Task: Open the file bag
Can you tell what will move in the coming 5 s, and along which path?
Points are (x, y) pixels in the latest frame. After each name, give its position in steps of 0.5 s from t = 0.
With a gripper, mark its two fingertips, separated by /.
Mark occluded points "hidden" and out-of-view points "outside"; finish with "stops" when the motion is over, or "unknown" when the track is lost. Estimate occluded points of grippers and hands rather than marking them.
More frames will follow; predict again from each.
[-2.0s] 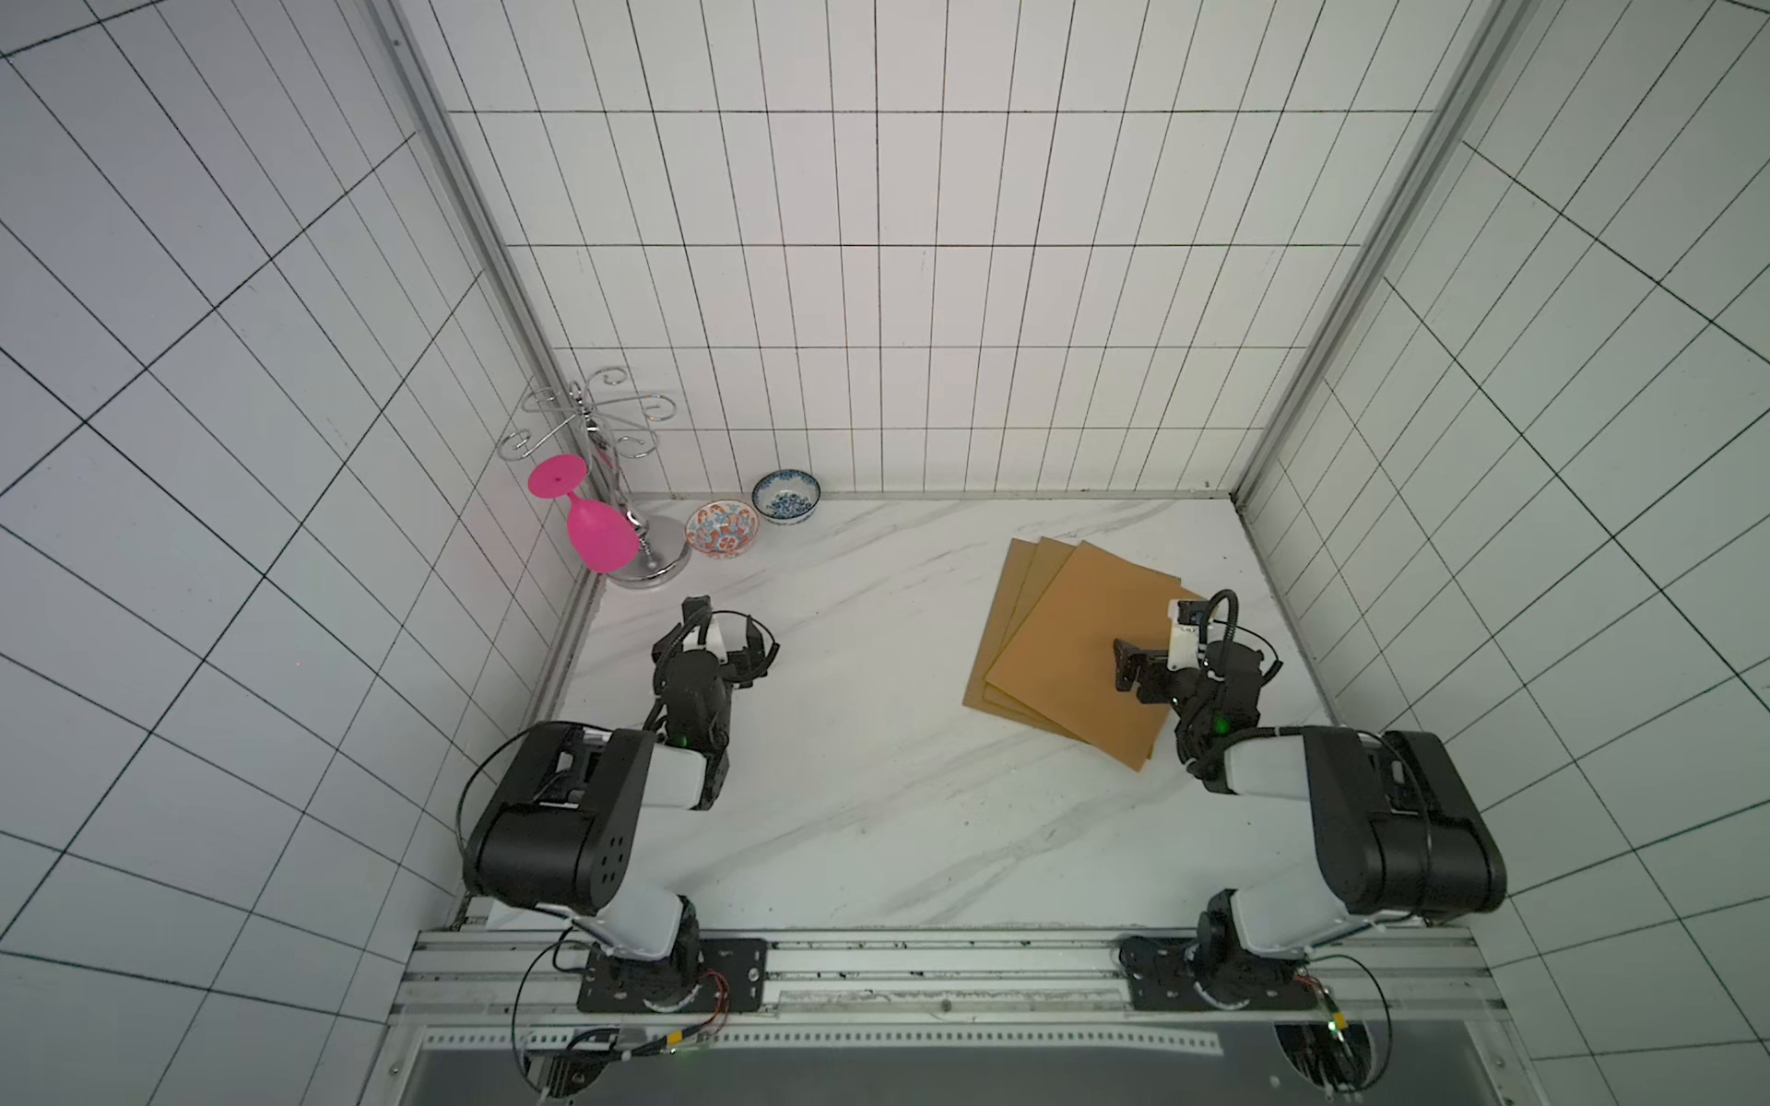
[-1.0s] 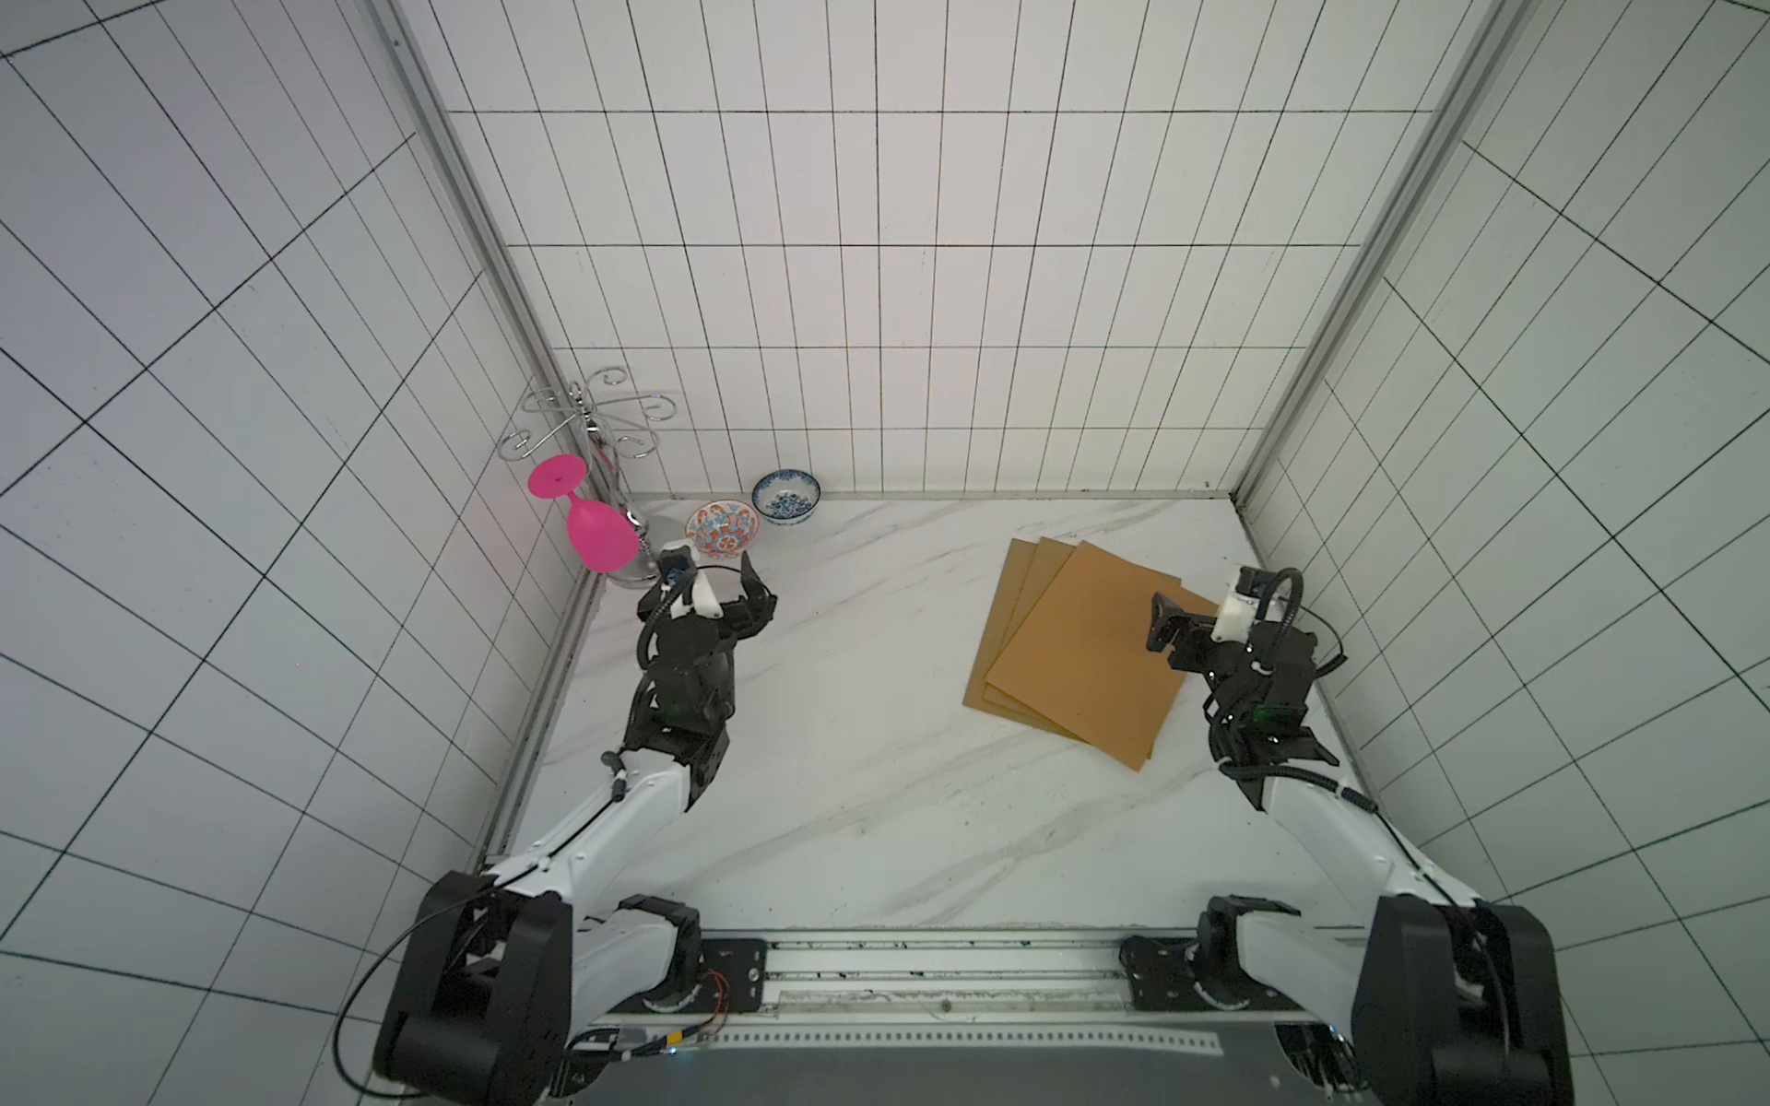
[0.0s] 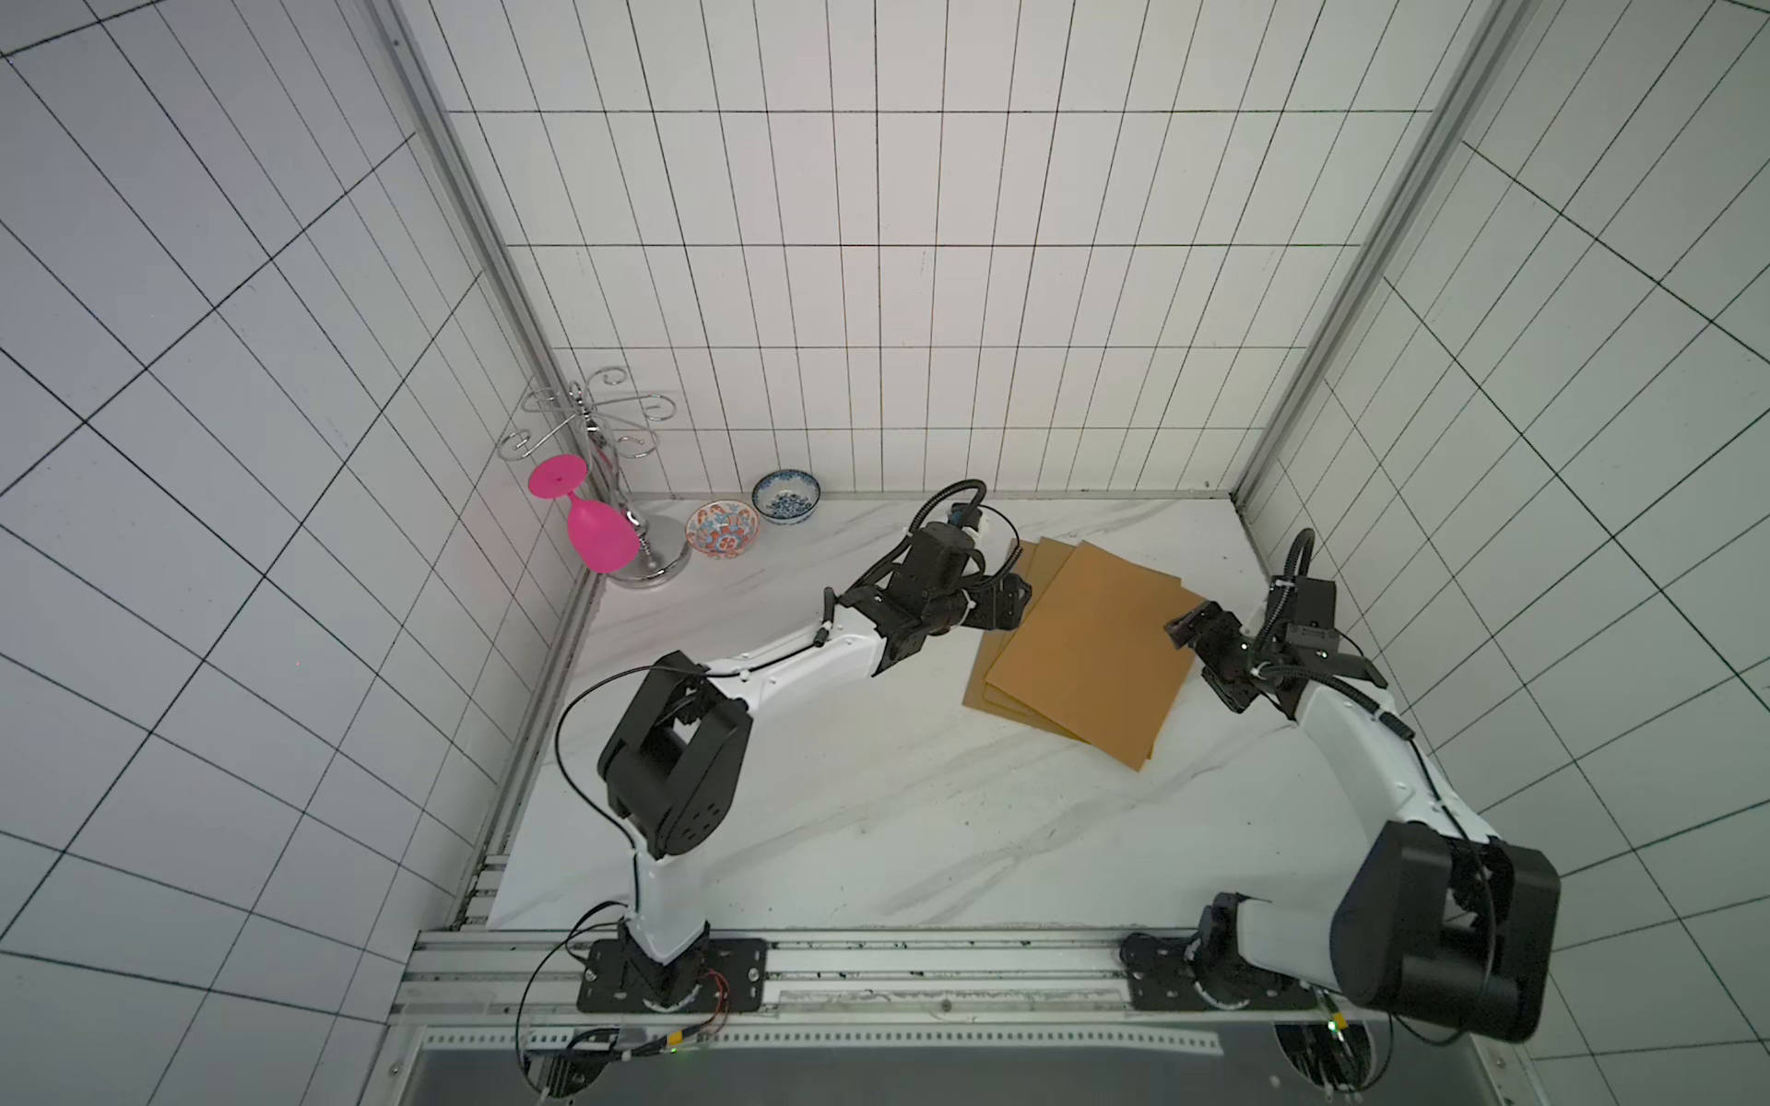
robot's left gripper: (978, 588)/(1030, 594) (1036, 631)/(1072, 639) (1026, 630)/(1062, 639) (1022, 636)/(1057, 647) (1027, 630)/(1062, 643) (1027, 629)/(1062, 641) (1023, 628)/(1066, 644) (960, 504)/(1030, 531) (1035, 646)/(1084, 721) (1072, 673)/(1097, 729) (1084, 669)/(1090, 681)
robot's right gripper: (1168, 626)/(1203, 672) (1158, 647)/(1184, 688) (1158, 655)/(1183, 696) (1155, 665)/(1178, 705) (1154, 658)/(1170, 692) (1160, 638)/(1170, 663) (1160, 664)/(1161, 665) (1147, 632)/(1148, 633) (1127, 621)/(1127, 623) stops

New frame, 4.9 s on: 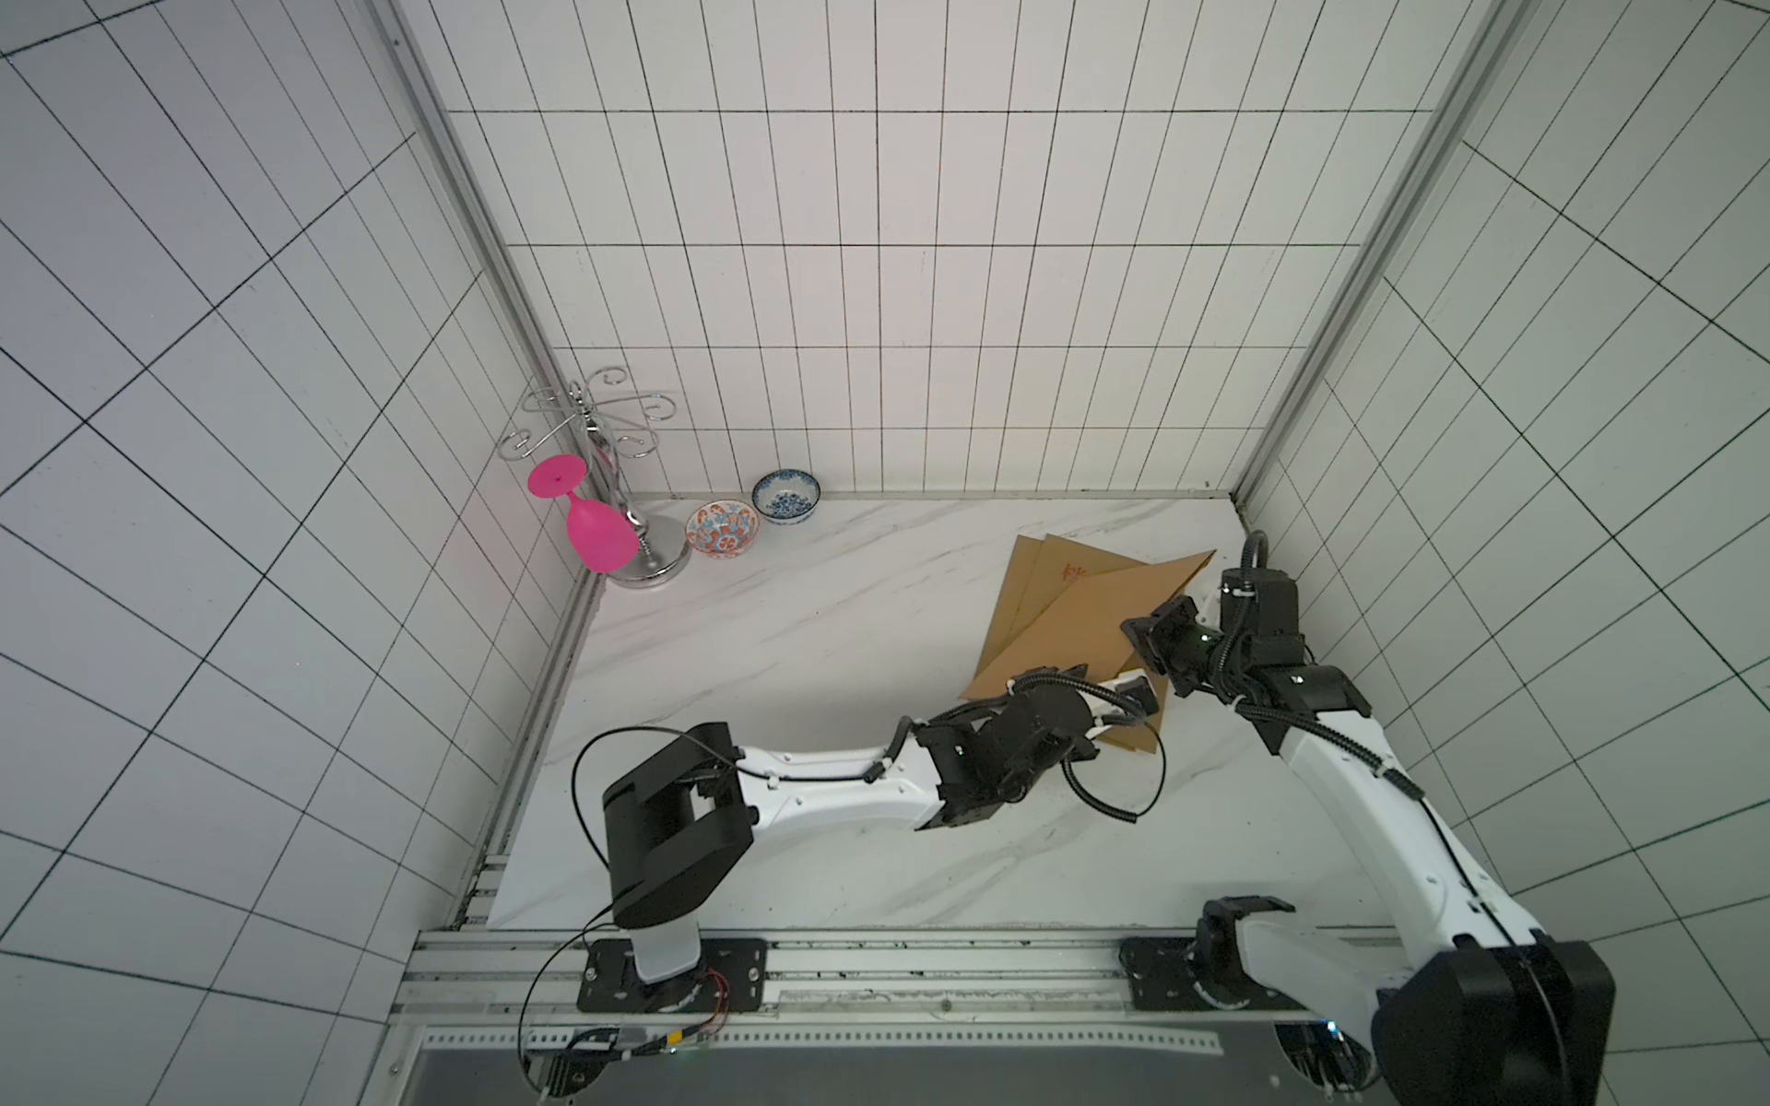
brown string-tie file bag: (1090, 633) (1091, 606) (1029, 489) (1004, 333) (998, 274) (1020, 252) (1010, 271) (1019, 322) (1028, 411) (1021, 470) (1011, 495)
robot's left gripper: (1082, 667)/(1092, 685) (1066, 640)/(1067, 641) (976, 516)/(977, 516) (877, 427)/(878, 427) (873, 411)/(873, 411) (845, 416)/(846, 417) (843, 422)/(844, 422) (799, 428)/(859, 455) (735, 412)/(834, 450) (844, 417)/(899, 468) (898, 433)/(911, 482)
robot's right gripper: (1121, 627)/(1122, 628) (1117, 564)/(1141, 602) (1128, 544)/(1161, 568) (1093, 464)/(1098, 484) (1118, 386)/(1089, 376) (1104, 367)/(1068, 356) (1131, 358)/(1100, 344) (1106, 361)/(1105, 361) (1078, 461)/(1078, 460) (1084, 504)/(1084, 502) (1084, 516)/(1084, 514)

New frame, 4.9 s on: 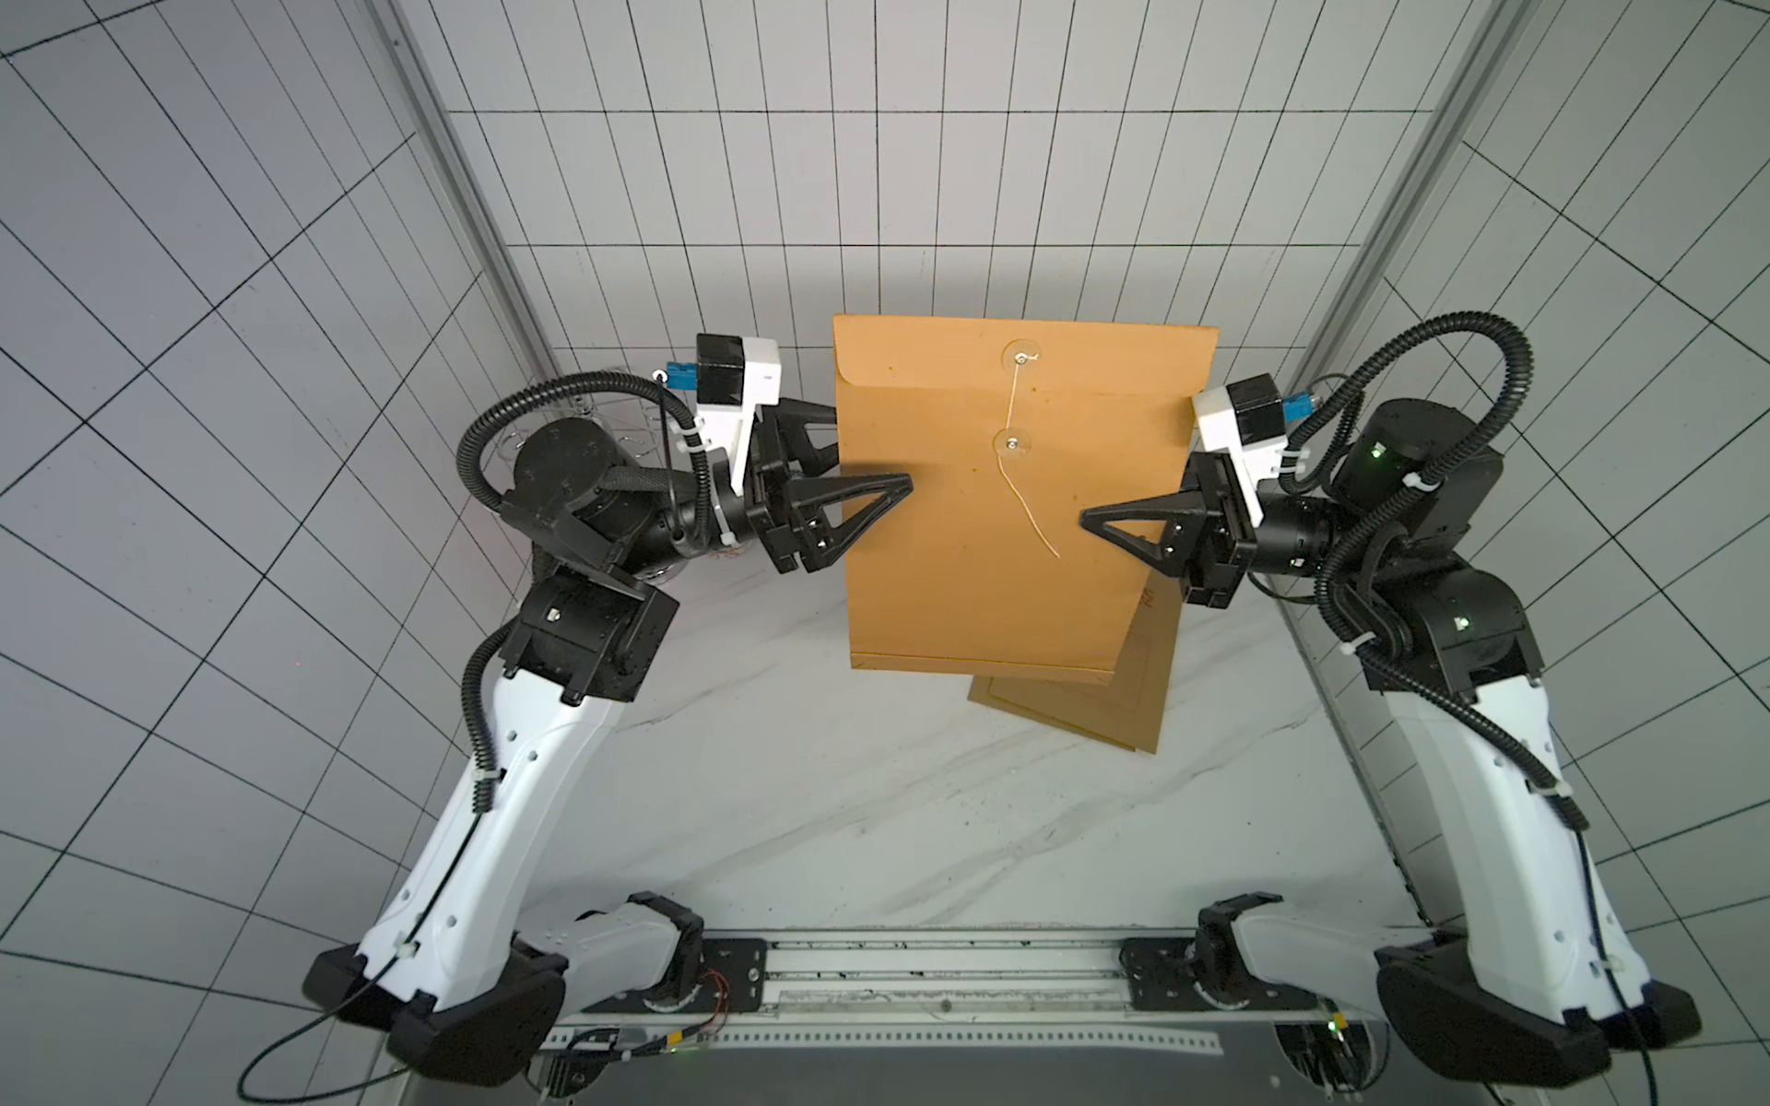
brown string-tie file bag: (1012, 492) (1004, 506) (951, 448) (925, 441) (918, 434) (916, 420) (921, 420) (926, 430) (921, 440) (932, 489) (917, 504)
robot's left gripper: (890, 423)/(909, 480) (907, 475)/(908, 482) (884, 435)/(885, 435) (864, 419)/(865, 419) (857, 432)/(857, 432) (855, 436)/(855, 437) (857, 437)/(857, 437) (859, 438)/(859, 438) (853, 430)/(854, 430) (906, 465)/(906, 465) (905, 478)/(905, 478)
robot's right gripper: (1084, 514)/(1084, 512) (1084, 515)/(1084, 513) (1100, 489)/(1137, 446) (1078, 510)/(1107, 474) (966, 521)/(971, 485) (939, 505)/(938, 461) (918, 506)/(916, 480) (917, 487)/(917, 486) (926, 493)/(926, 492) (933, 517)/(934, 516) (953, 505)/(953, 504)

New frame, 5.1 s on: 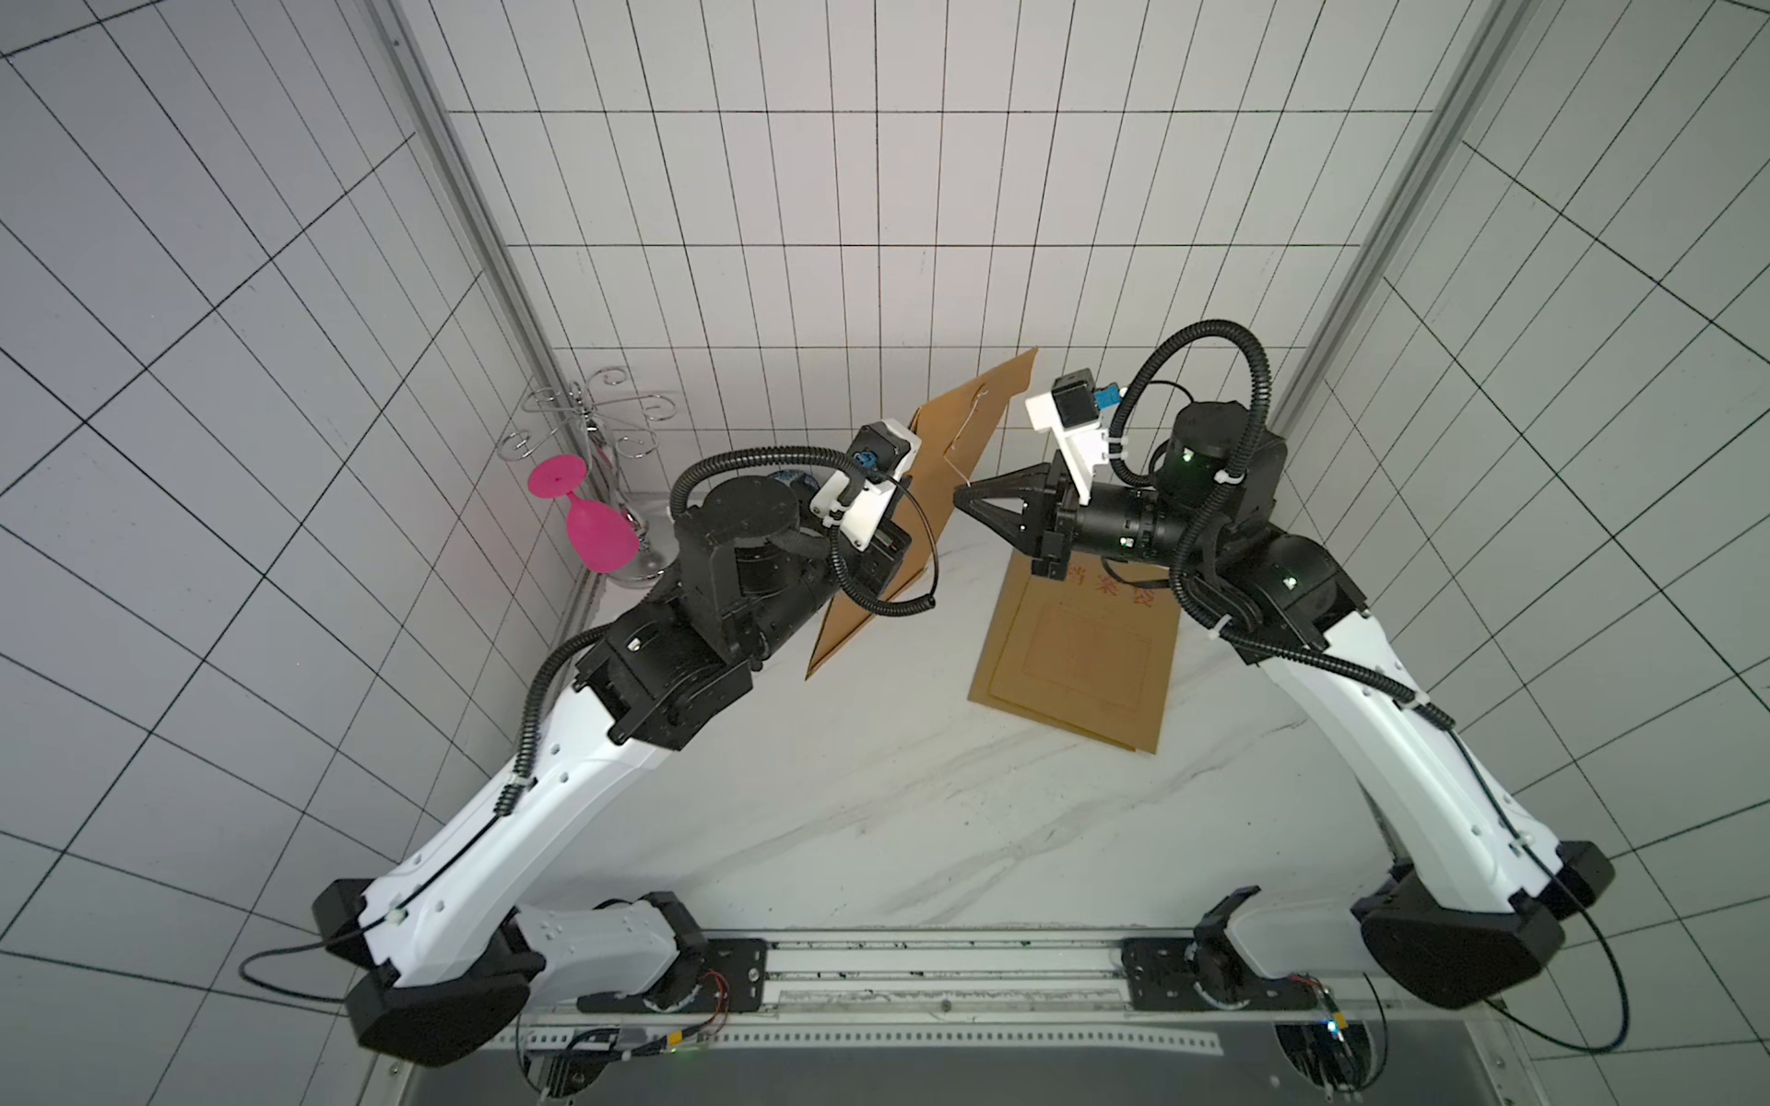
brown string-tie file bag: (915, 506) (909, 552) (904, 568) (907, 582) (919, 570) (938, 543) (957, 539) (929, 539) (926, 539) (928, 547) (928, 560)
robot's left gripper: (905, 480)/(905, 481) (907, 522)/(908, 523) (903, 536)/(904, 536) (903, 556)/(903, 556) (905, 553)/(905, 553) (909, 528)/(909, 529) (916, 523)/(917, 523) (902, 519)/(902, 519) (898, 517)/(898, 517) (905, 524)/(905, 524) (912, 536)/(912, 536)
robot's right gripper: (954, 498)/(955, 497) (981, 489)/(982, 488) (1005, 490)/(1006, 489) (1026, 470)/(1027, 469) (1035, 483)/(1036, 482) (1032, 523)/(1033, 523) (1013, 555)/(1014, 555) (971, 585)/(971, 585) (936, 615)/(937, 614) (938, 585)/(939, 584) (935, 563)/(936, 562)

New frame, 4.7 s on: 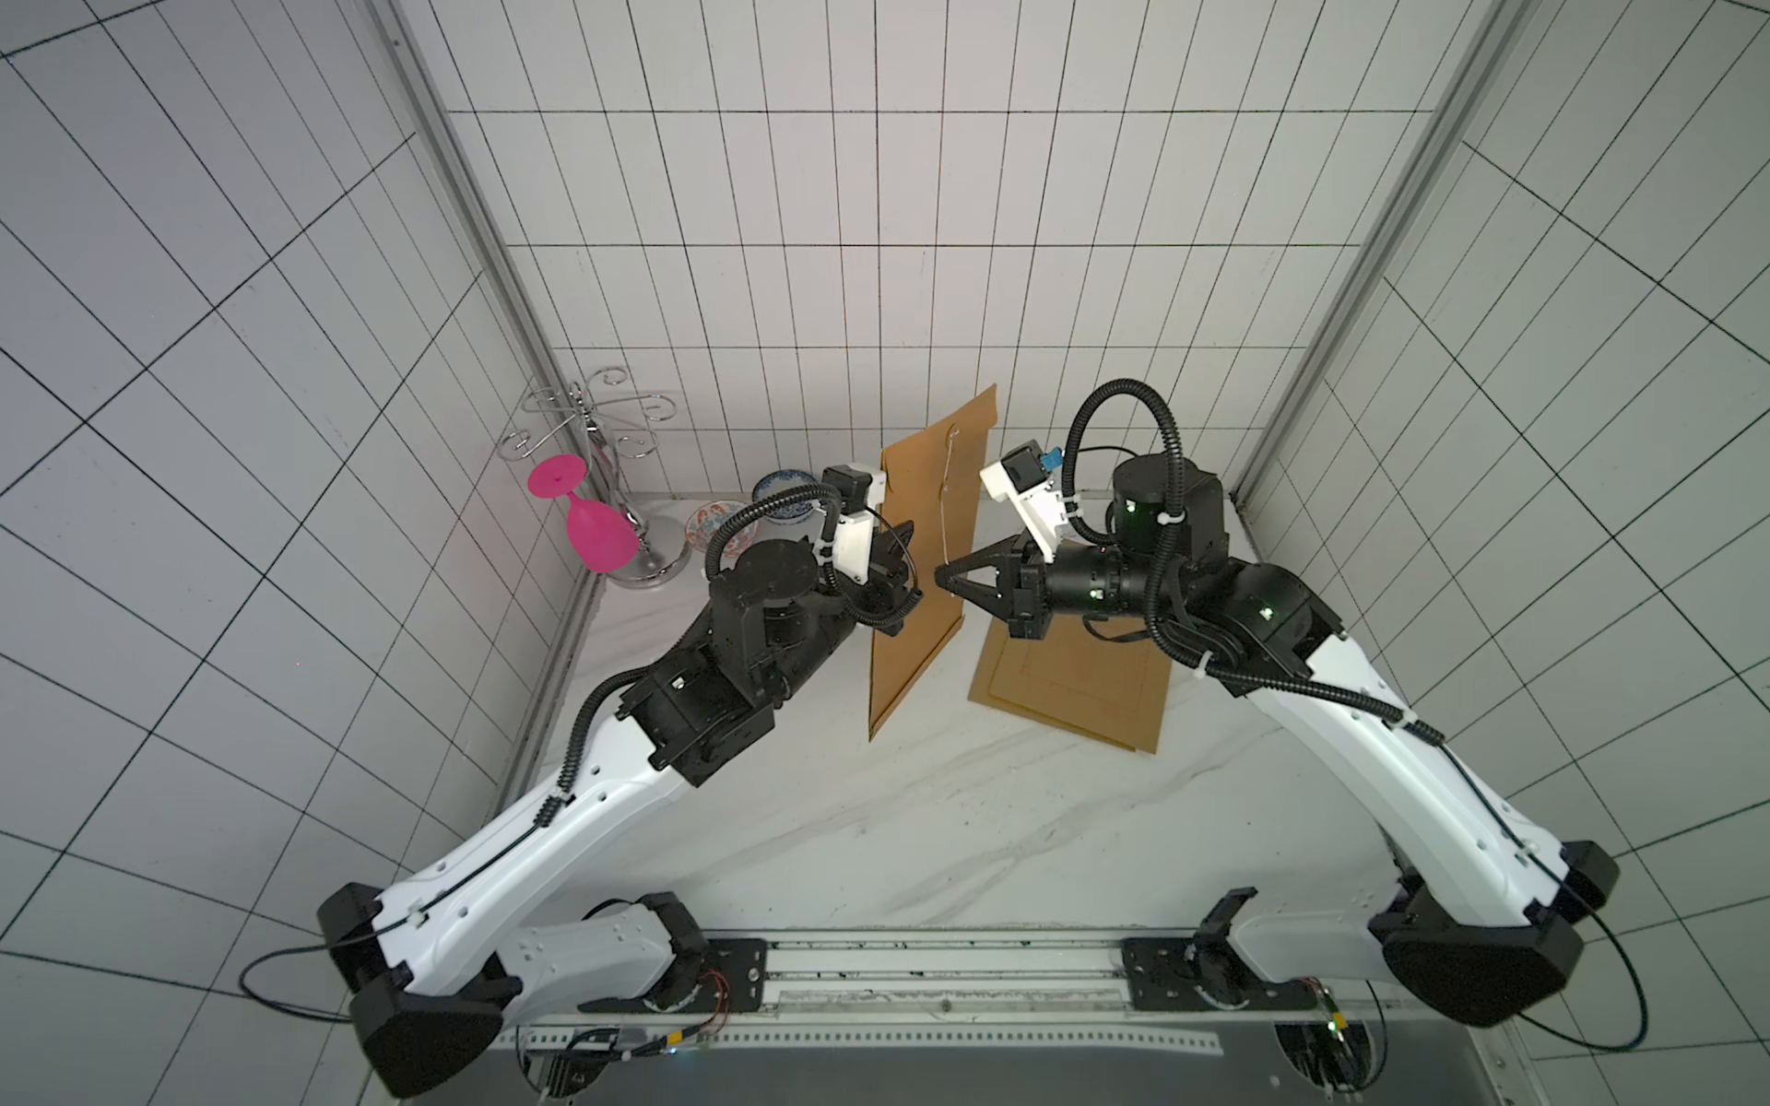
brown string-tie file bag: (929, 550) (928, 567) (928, 582) (933, 592) (928, 597) (931, 594) (939, 596) (953, 571) (967, 534) (976, 499) (972, 488)
robot's left gripper: (908, 527)/(908, 528) (913, 541)/(914, 541) (915, 556)/(915, 556) (923, 568)/(923, 568) (912, 567)/(912, 567) (916, 578)/(916, 578) (913, 578)/(914, 578) (919, 551)/(919, 551) (924, 519)/(924, 519) (938, 476)/(938, 477) (943, 470)/(943, 471)
robot's right gripper: (936, 578)/(937, 578) (940, 544)/(940, 543) (972, 505)/(973, 504) (1024, 472)/(1025, 471) (1032, 468)/(1033, 468) (1051, 460)/(1052, 460) (1057, 478)/(1058, 478) (1054, 512)/(1055, 512) (1047, 536)/(1047, 536) (1024, 549)/(1025, 548) (987, 571)/(987, 571)

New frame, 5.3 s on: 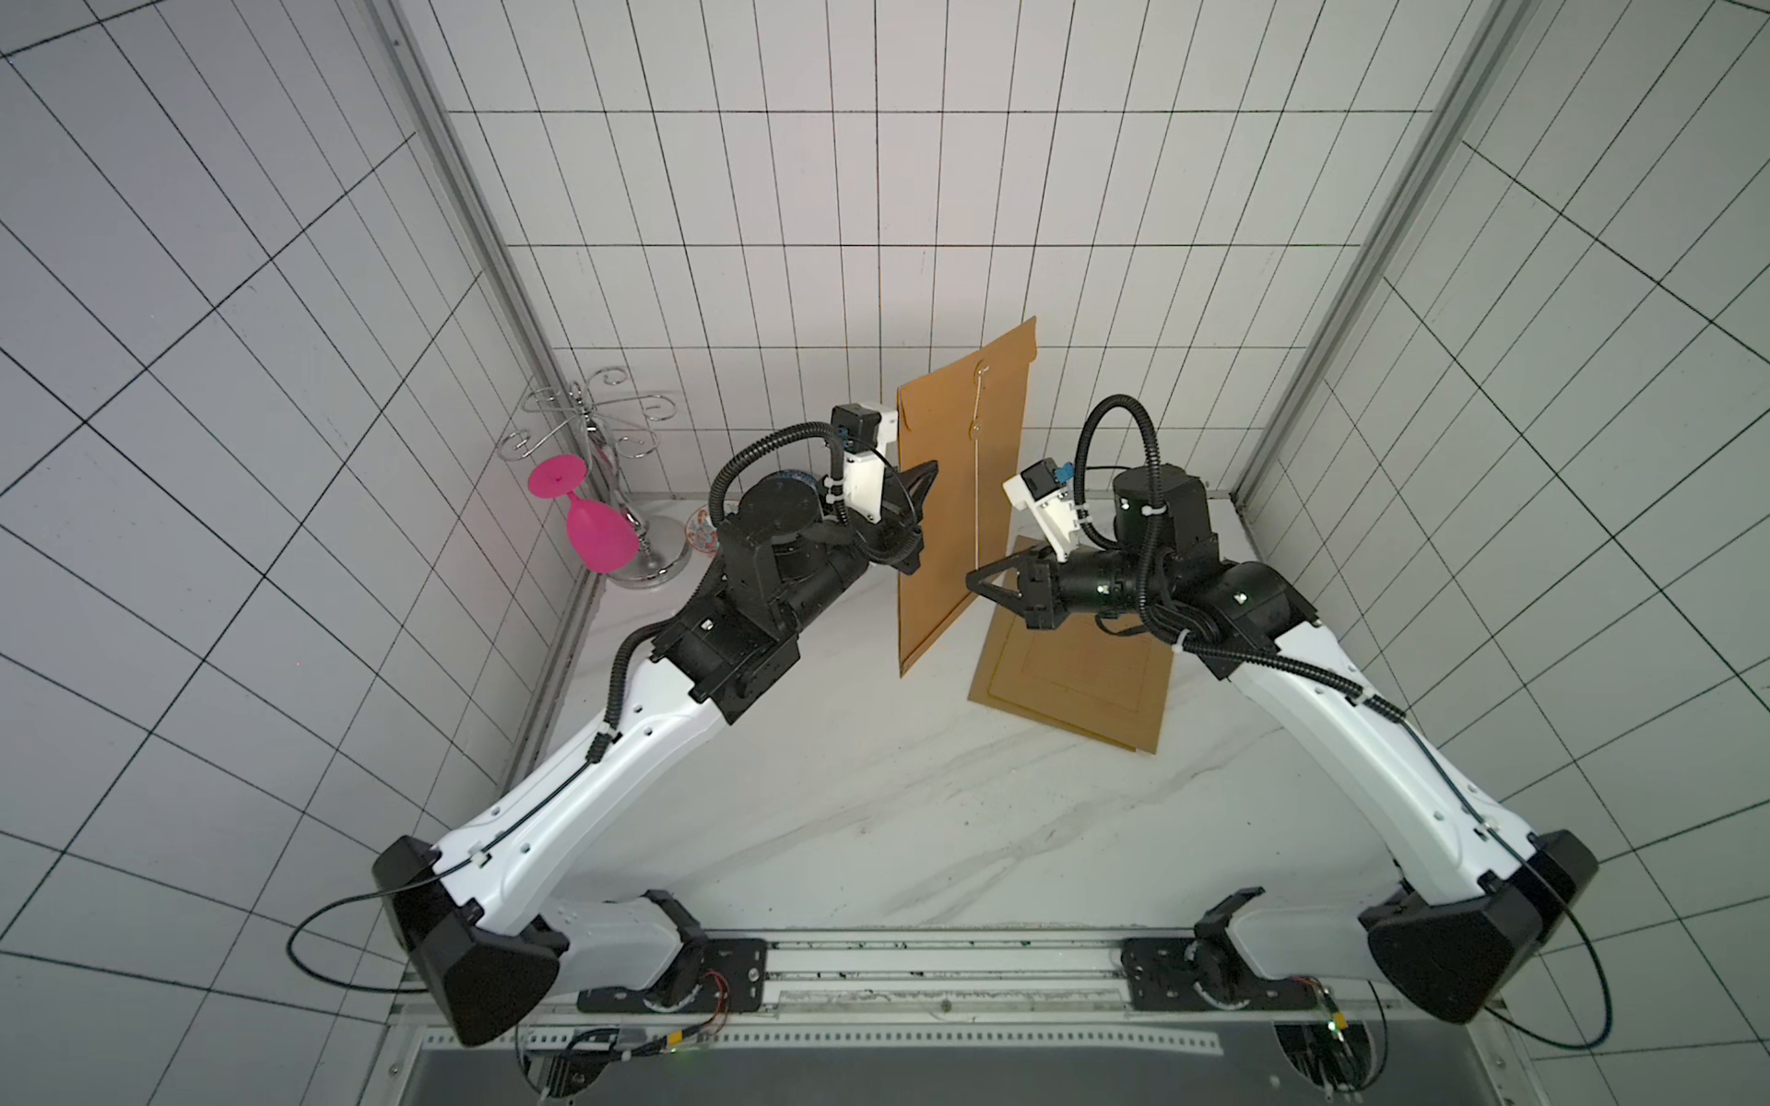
brown string-tie file bag: (962, 487) (957, 500) (946, 528) (949, 547) (947, 563) (939, 580) (926, 606) (904, 630) (899, 625) (879, 646) (866, 656)
robot's left gripper: (933, 467)/(933, 467) (938, 478)/(938, 479) (936, 503)/(936, 503) (944, 521)/(944, 522) (947, 534)/(947, 534) (932, 549)/(932, 549) (920, 583)/(921, 584) (904, 598)/(905, 599) (881, 598)/(881, 598) (874, 610)/(875, 610) (864, 621)/(864, 621)
robot's right gripper: (967, 583)/(967, 582) (958, 578)/(959, 578) (960, 564)/(961, 564) (965, 544)/(966, 543) (969, 531)/(969, 530) (977, 523)/(978, 523) (981, 518)/(981, 517) (992, 509)/(993, 508) (1019, 500)/(1019, 500) (1069, 492)/(1069, 491) (1087, 472)/(1089, 472)

